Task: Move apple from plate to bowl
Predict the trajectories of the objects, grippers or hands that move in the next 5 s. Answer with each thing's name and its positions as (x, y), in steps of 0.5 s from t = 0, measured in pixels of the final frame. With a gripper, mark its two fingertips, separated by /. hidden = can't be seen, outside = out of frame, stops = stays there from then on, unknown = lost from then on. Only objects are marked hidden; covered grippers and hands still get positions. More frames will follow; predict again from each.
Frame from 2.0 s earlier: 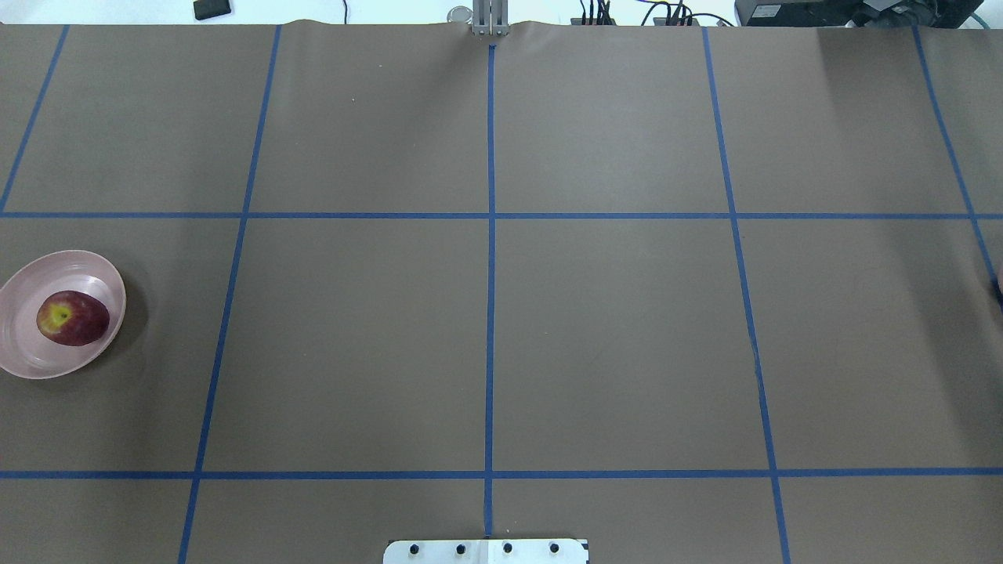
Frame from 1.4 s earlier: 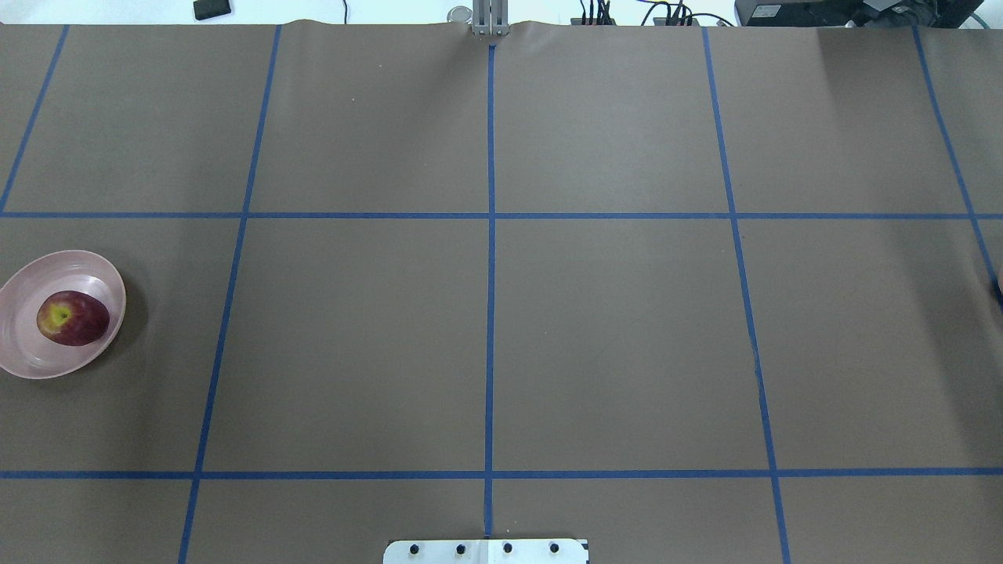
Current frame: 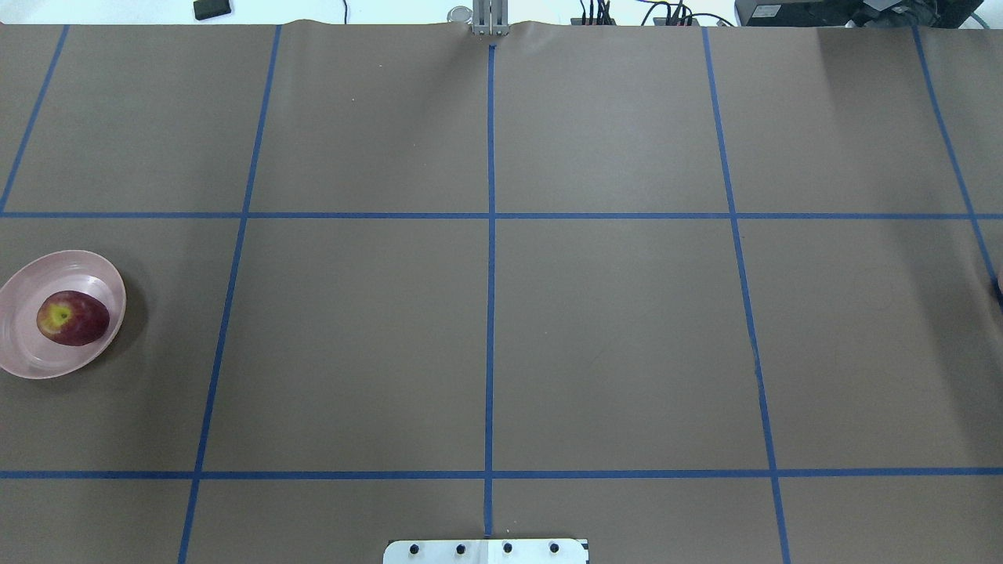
small pink bowl: hidden hidden hidden hidden hidden hidden (997, 248) (961, 155) (743, 102) (562, 158) (508, 220)
robot's right gripper: outside outside outside outside outside outside outside (985, 154)/(987, 154) (769, 102)/(771, 102) (600, 170)/(603, 171) (538, 243)/(540, 243)

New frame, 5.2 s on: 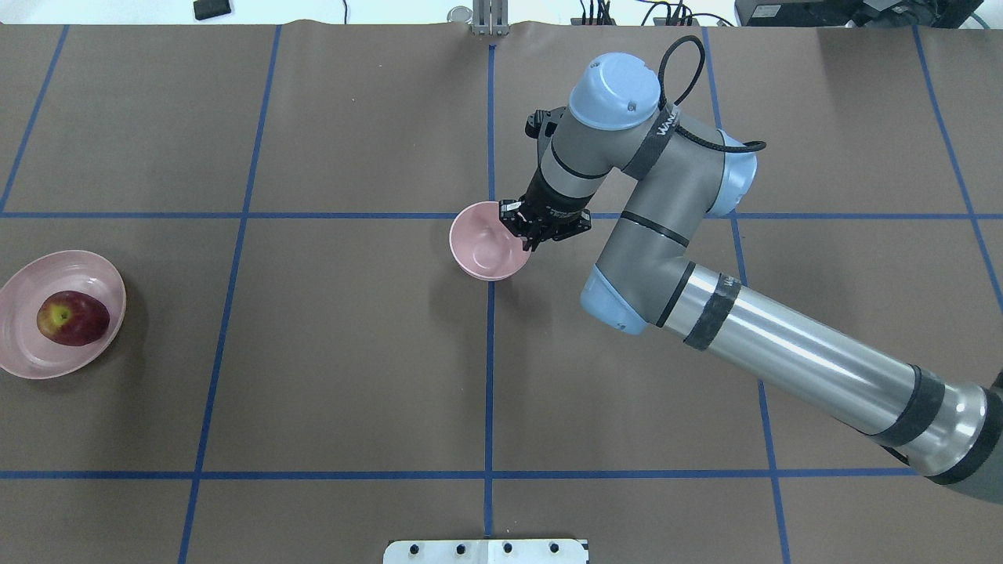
red apple: (72, 318) (72, 318) (72, 318) (72, 318) (72, 318) (72, 318) (72, 318) (72, 318) (72, 318) (72, 318) (90, 305)
robot's left gripper: outside outside outside outside/(14, 185) (36, 264)/(96, 259) (44, 298)/(104, 297) (35, 306)/(96, 305) (39, 311)/(100, 311) (41, 314)/(102, 315) (46, 315)/(106, 316) (51, 314)/(102, 315)
robot's right gripper: (529, 245)/(531, 246) (529, 246)/(531, 246) (507, 223)/(543, 227) (553, 172)/(609, 183) (608, 155)/(664, 168) (622, 158)/(677, 169) (622, 158)/(678, 170) (625, 160)/(680, 172) stops

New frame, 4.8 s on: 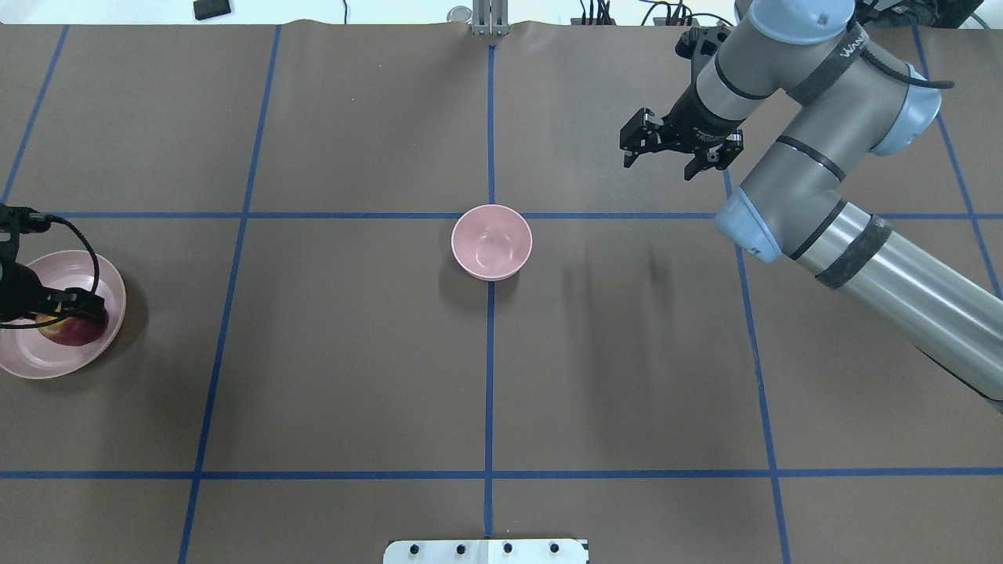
red apple: (72, 318) (109, 292) (186, 257) (336, 213) (456, 196) (490, 216) (494, 242) stops
robot's left gripper: (51, 315)/(105, 316) (51, 311)/(103, 312) (159, 244)/(216, 241) (322, 214)/(377, 201) (446, 199)/(497, 182) (467, 221)/(514, 207) (473, 246)/(519, 233) (476, 253)/(522, 240) (476, 249)/(522, 236) (468, 241)/(524, 227) (443, 221)/(501, 209)
robot's right gripper: (629, 163)/(684, 175) (630, 164)/(685, 176) (639, 167)/(694, 178) (659, 175)/(714, 184) (674, 177)/(729, 185) (676, 176)/(731, 184) (677, 176)/(732, 183) (678, 175)/(733, 183) (678, 174)/(732, 182) (682, 172)/(737, 178) (683, 169)/(738, 174)

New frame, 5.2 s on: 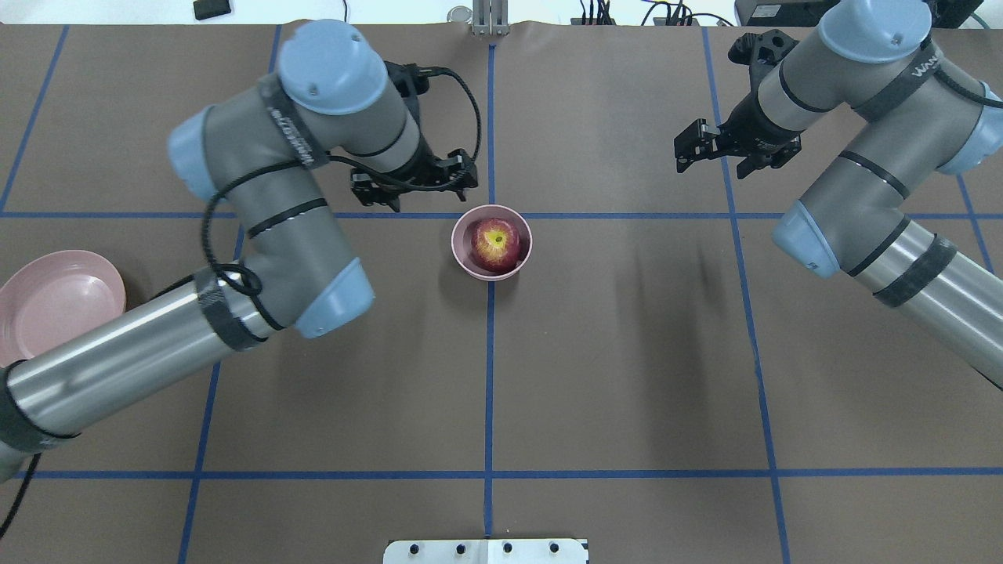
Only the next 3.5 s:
robot's left gripper: (405, 207)/(464, 198) (240, 160)/(303, 164) (1, 86)/(64, 107) outside outside outside outside outside
robot's right gripper: (682, 168)/(737, 173) (730, 144)/(786, 148) (863, 117)/(924, 115) outside outside outside outside outside

